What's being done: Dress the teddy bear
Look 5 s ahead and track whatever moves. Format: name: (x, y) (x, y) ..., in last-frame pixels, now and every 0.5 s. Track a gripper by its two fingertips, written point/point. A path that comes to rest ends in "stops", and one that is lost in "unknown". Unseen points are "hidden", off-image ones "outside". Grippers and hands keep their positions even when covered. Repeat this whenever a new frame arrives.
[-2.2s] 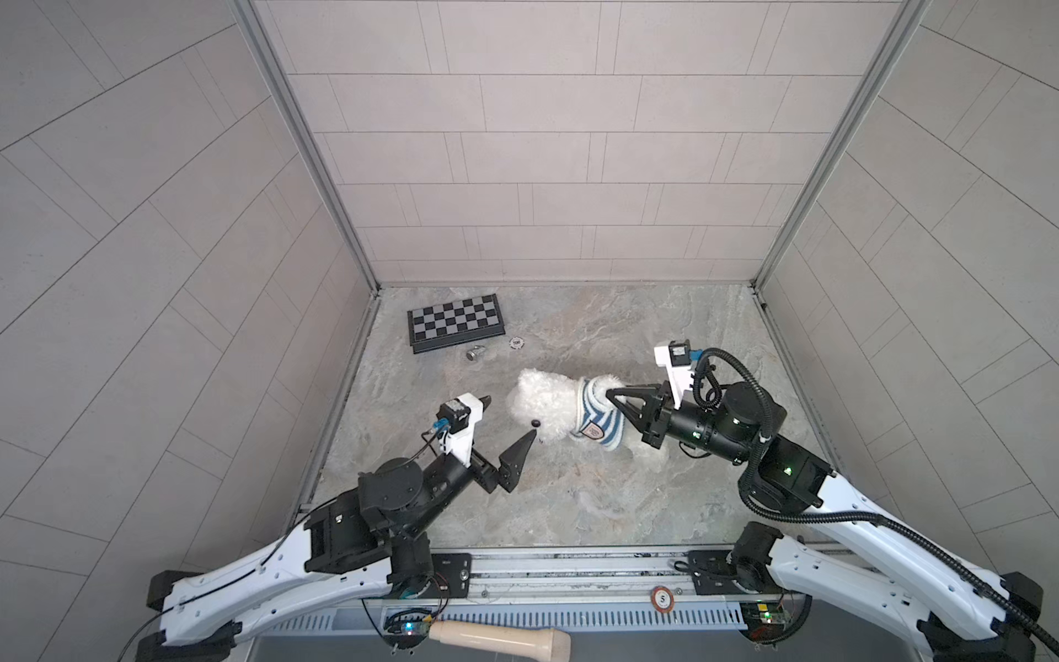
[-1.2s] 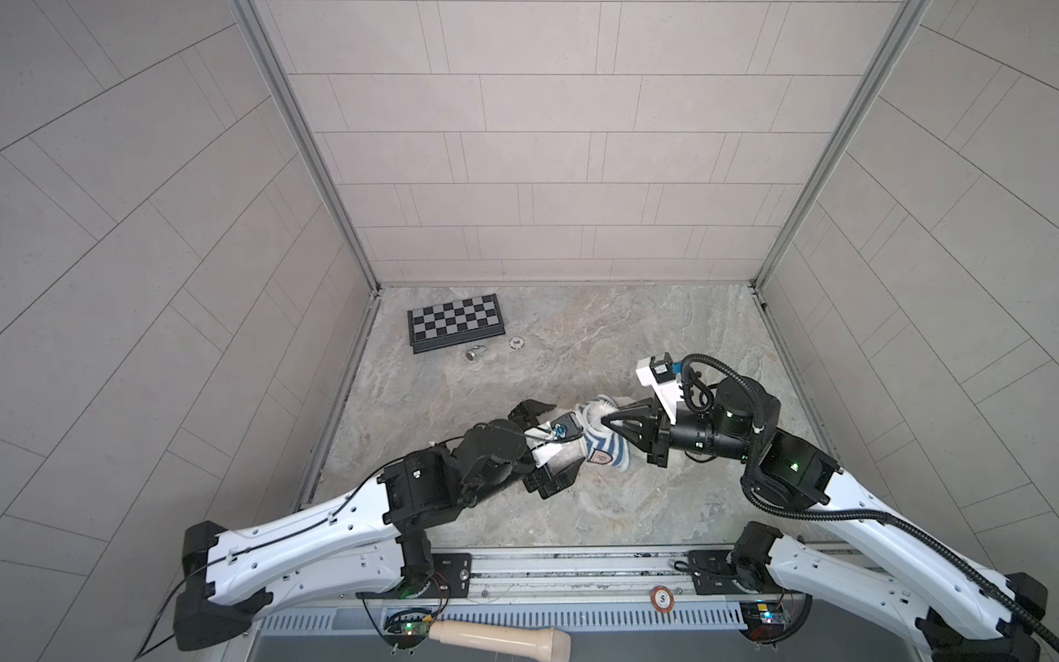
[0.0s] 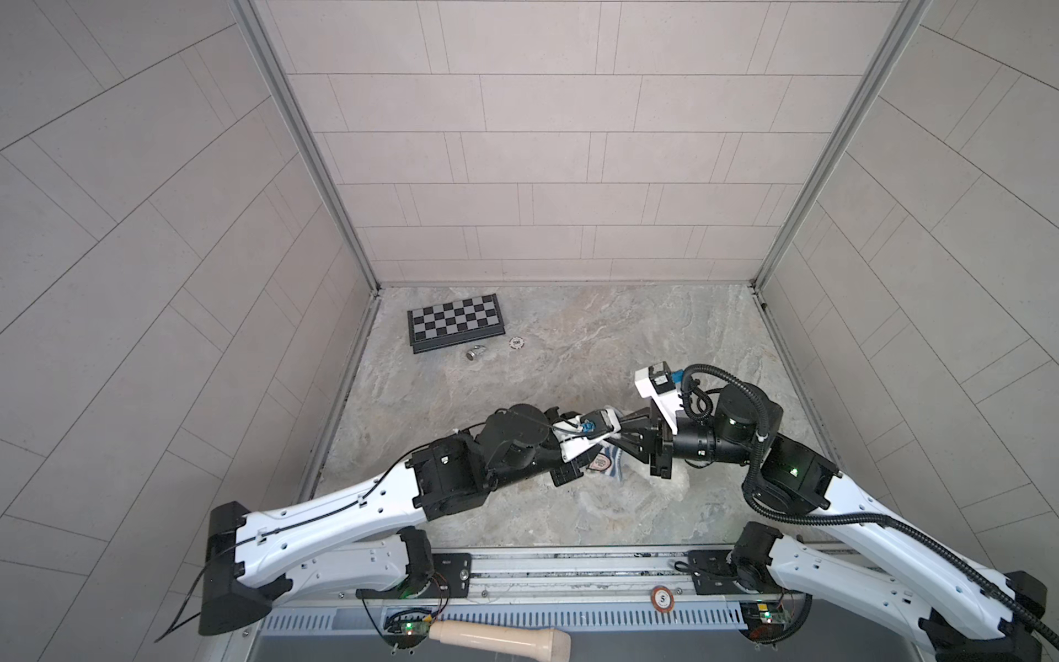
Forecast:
white teddy bear: (594, 440) (591, 439) (580, 425) (579, 425) (578, 423) (573, 430) (564, 445) (556, 455) (570, 442) (594, 411) (616, 380)
blue and white striped shirt: (602, 442) (597, 439) (584, 423) (582, 422) (585, 420) (579, 428) (569, 445) (561, 459) (571, 445) (592, 413) (616, 388)
left gripper: (596, 424)/(602, 445) (592, 425)/(596, 435) (579, 414)/(583, 424) (579, 414)/(584, 425) (578, 414)/(582, 424) (575, 420)/(578, 430) (570, 434)/(573, 444) (563, 447)/(567, 457) (560, 431)/(576, 457) (553, 408)/(585, 453) (547, 404)/(580, 451)
right gripper: (599, 434)/(602, 425) (609, 429)/(616, 405) (613, 426)/(620, 409) (591, 429)/(596, 419) (607, 419)/(610, 414) (614, 434)/(622, 414) (603, 457)/(618, 416) (573, 469)/(592, 429) (581, 453)/(595, 430) (609, 418)/(612, 413) (633, 393)/(637, 388)

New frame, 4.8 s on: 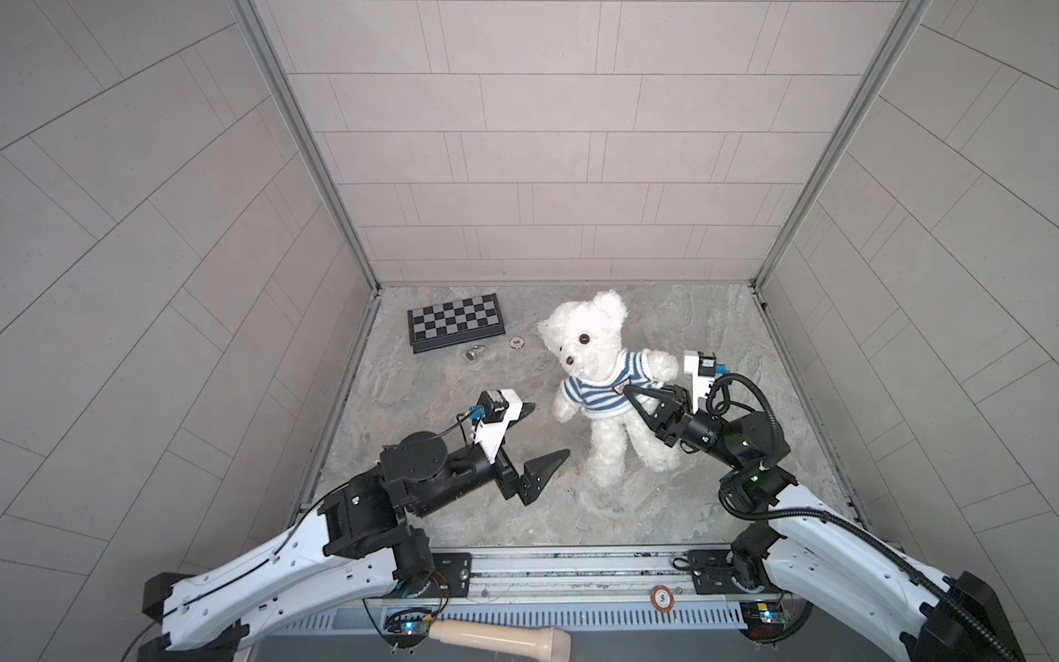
white teddy bear: (606, 379) (632, 381) (639, 386) (644, 392) (641, 393) (639, 394) (622, 394) (577, 374) (580, 385) (589, 396) (591, 404)
blue and white striped shirt: (606, 386) (632, 391) (639, 397) (644, 404) (641, 404) (637, 404) (624, 402) (579, 386) (577, 396) (586, 407) (587, 415)
left gripper: (534, 404)/(571, 450) (566, 404)/(594, 452) (581, 399)/(614, 440) (599, 386)/(634, 437) (605, 387)/(640, 426) (622, 409)/(630, 414) (607, 407)/(614, 410) (568, 389)/(574, 392) (566, 399)/(573, 403) (574, 409)/(581, 412) (572, 414)/(579, 417)
right gripper: (622, 391)/(625, 386) (649, 397)/(654, 392) (659, 404)/(664, 399) (664, 412)/(668, 407) (660, 412)/(665, 407) (654, 410)/(660, 405) (639, 414)/(647, 407) (649, 412)/(659, 391) (611, 442)/(621, 422) (592, 444)/(604, 429) (609, 445)/(619, 429)

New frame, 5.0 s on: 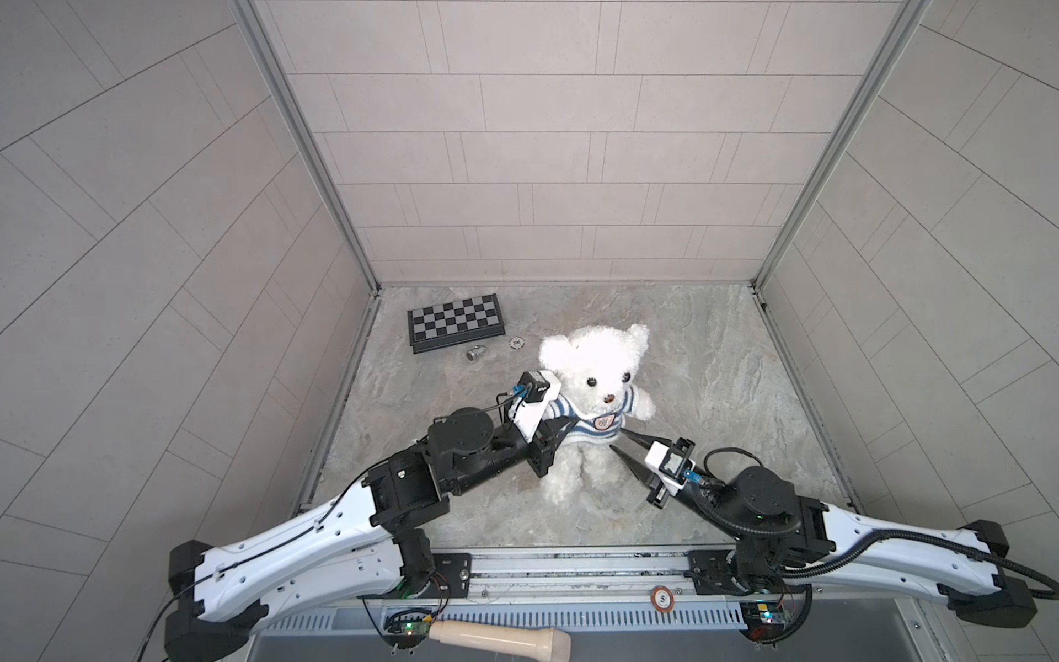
white teddy bear: (591, 404) (587, 407) (587, 426) (593, 437) (601, 440) (612, 417) (617, 411) (622, 409) (605, 418) (576, 424) (564, 397)
blue and white striped shirt: (587, 415) (584, 419) (583, 441) (587, 451) (593, 453) (604, 429) (609, 424) (614, 423) (594, 431) (561, 435) (559, 409)
left gripper: (572, 414)/(579, 417) (569, 419)/(576, 422) (562, 438)/(568, 441) (568, 443)/(576, 451) (570, 443)/(583, 457) (551, 431)/(576, 453) (558, 428)/(584, 447) (557, 432)/(578, 455) (533, 429)/(551, 460) (500, 414)/(520, 439) (487, 405)/(516, 434)
right gripper: (609, 445)/(619, 429) (627, 449)/(640, 425) (620, 447)/(642, 405) (624, 456)/(640, 424) (628, 458)/(637, 440) (623, 425)/(629, 419) (627, 421)/(632, 418) (636, 425)/(641, 421) (633, 434)/(638, 428) (612, 430)/(616, 424) (592, 405)/(597, 399)

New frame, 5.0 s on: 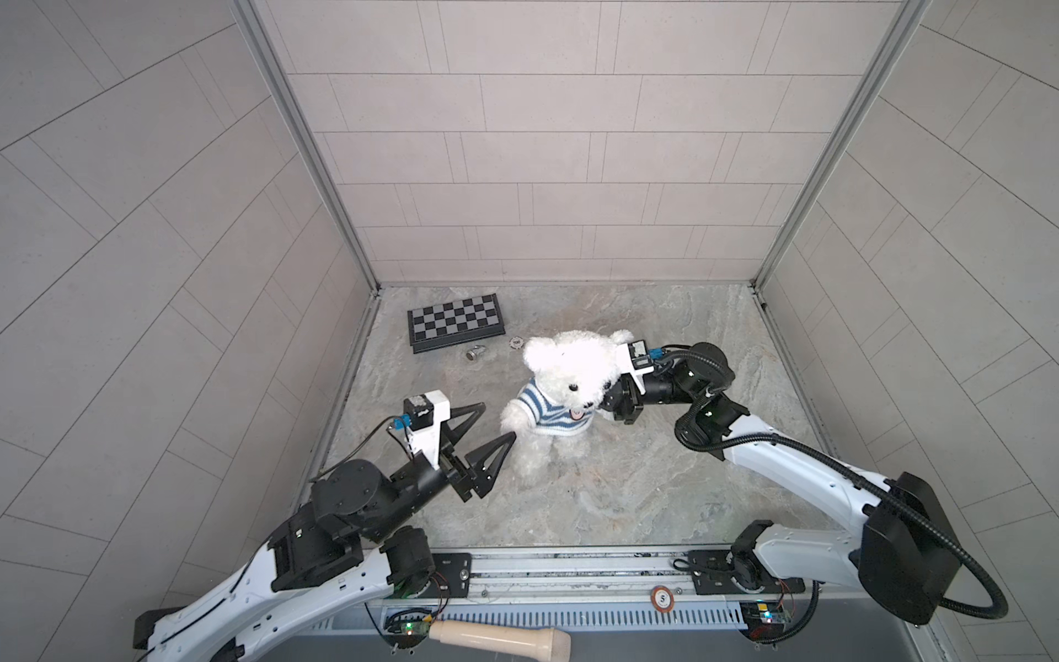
white teddy bear: (564, 397) (569, 447) (573, 461) (576, 470) (578, 461) (562, 452) (556, 445) (582, 453) (619, 485) (599, 475) (587, 469)
blue and white striped shirt: (559, 409) (568, 462) (570, 475) (571, 483) (572, 475) (551, 461) (548, 455) (572, 462) (609, 493) (595, 475) (586, 465)
left gripper: (487, 405)/(516, 434) (508, 399)/(539, 449) (530, 410)/(551, 449) (546, 426)/(558, 446) (556, 429)/(560, 435) (556, 419)/(561, 424) (549, 409)/(554, 412) (591, 420)/(596, 425) (625, 444)/(629, 449) (592, 414)/(597, 419) (571, 398)/(579, 402)
right gripper: (592, 405)/(597, 399) (596, 449)/(601, 442) (604, 463)/(608, 454) (609, 472)/(612, 462) (609, 468)/(614, 455) (601, 469)/(618, 431) (617, 453)/(639, 407) (664, 419)/(700, 394) (675, 410)/(717, 394) stops

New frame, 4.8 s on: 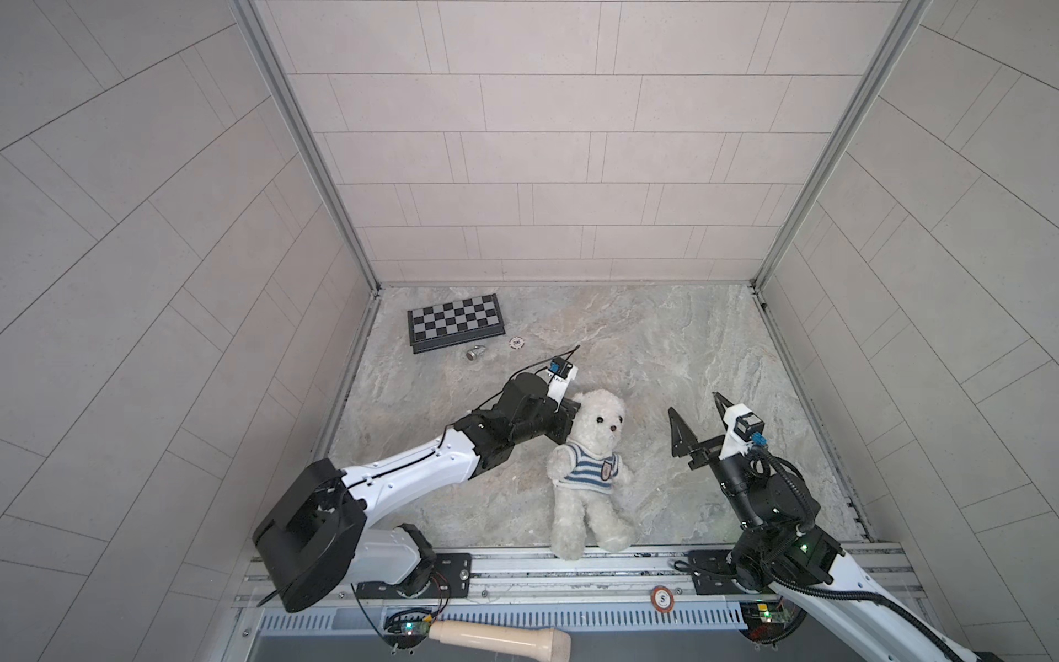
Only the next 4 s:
left gripper: (576, 401)/(581, 405) (564, 394)/(575, 397) (530, 387)/(556, 387) (419, 389)/(479, 380) (391, 407)/(444, 394) (402, 386)/(450, 379) (410, 375)/(458, 370) (409, 371)/(457, 366) (407, 367)/(455, 362)
right gripper: (670, 407)/(713, 392) (668, 407)/(712, 391) (669, 404)/(716, 389) (684, 386)/(737, 380) (693, 376)/(746, 377) (697, 369)/(746, 372) (691, 371)/(738, 374) stops

